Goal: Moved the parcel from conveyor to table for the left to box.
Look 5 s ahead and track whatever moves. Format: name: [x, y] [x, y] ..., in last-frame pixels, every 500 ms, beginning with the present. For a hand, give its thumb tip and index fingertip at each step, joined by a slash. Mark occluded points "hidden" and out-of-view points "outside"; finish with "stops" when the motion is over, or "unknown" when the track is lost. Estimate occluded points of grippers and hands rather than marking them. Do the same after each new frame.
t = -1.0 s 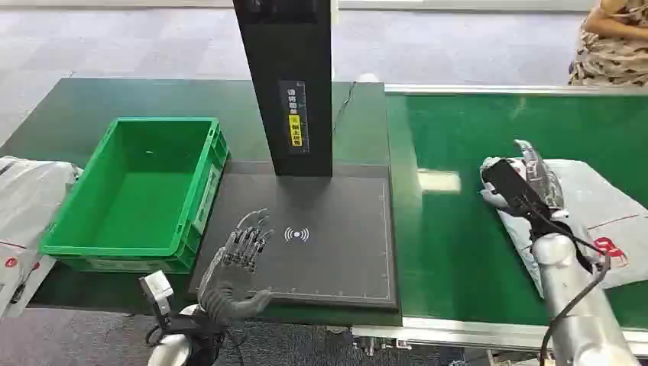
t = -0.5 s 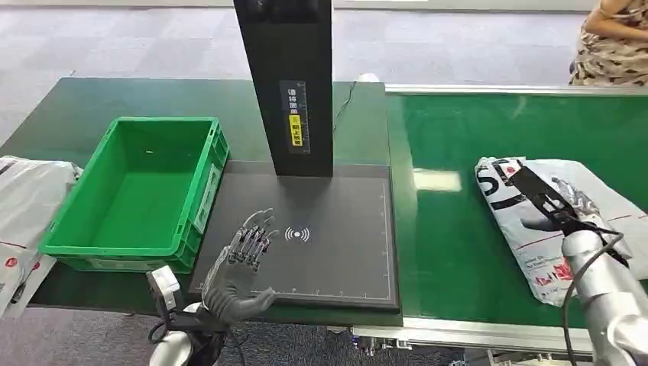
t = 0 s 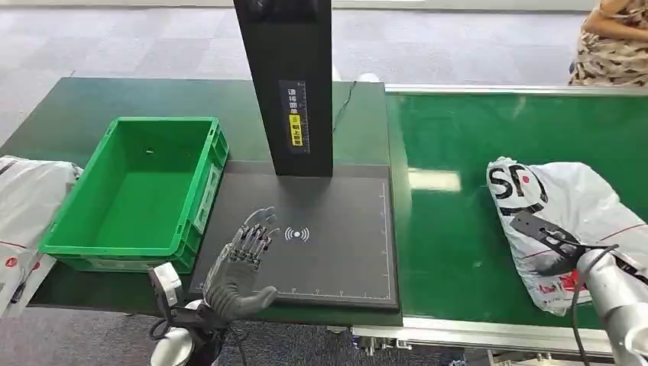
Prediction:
white plastic SF parcel: [569, 233] [563, 222] [530, 181] [437, 166] [325, 207] [307, 229] [308, 236] [309, 243] [312, 243] [316, 243] [308, 236]
left robot hand: [274, 291]/[278, 231] [273, 292]/[277, 233] [270, 292]/[268, 233] [261, 274]/[242, 215] [255, 267]/[232, 211] [244, 266]/[216, 216] [215, 259]/[180, 210] [186, 251]/[144, 203] [229, 255]/[210, 212] [272, 259]/[275, 222] [277, 251]/[284, 226]
right robot hand: [540, 271]/[567, 235] [544, 254]/[564, 233] [516, 209]/[535, 187] [436, 207]/[441, 178] [352, 250]/[339, 223] [334, 268]/[319, 239] [342, 266]/[332, 205] [350, 263]/[346, 172] [385, 259]/[388, 178] [419, 254]/[430, 184] [440, 256]/[454, 189]

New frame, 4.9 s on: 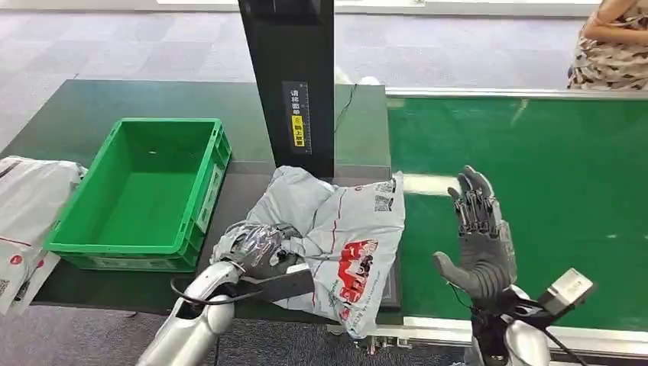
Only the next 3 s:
white plastic SF parcel: [319, 246] [262, 196] [191, 173] [137, 187] [137, 194] stops
left robot hand: [289, 258]/[297, 233] [232, 226]/[233, 200] [164, 206]/[155, 187] [118, 203]/[98, 196] [134, 193]/[89, 173] [154, 195]/[92, 151] [163, 214]/[125, 167]
right robot hand: [437, 256]/[451, 189] [452, 255]/[468, 189] [459, 254]/[477, 187] [457, 249]/[476, 183] [457, 244]/[475, 179] [445, 243]/[465, 184] [423, 245]/[448, 192]

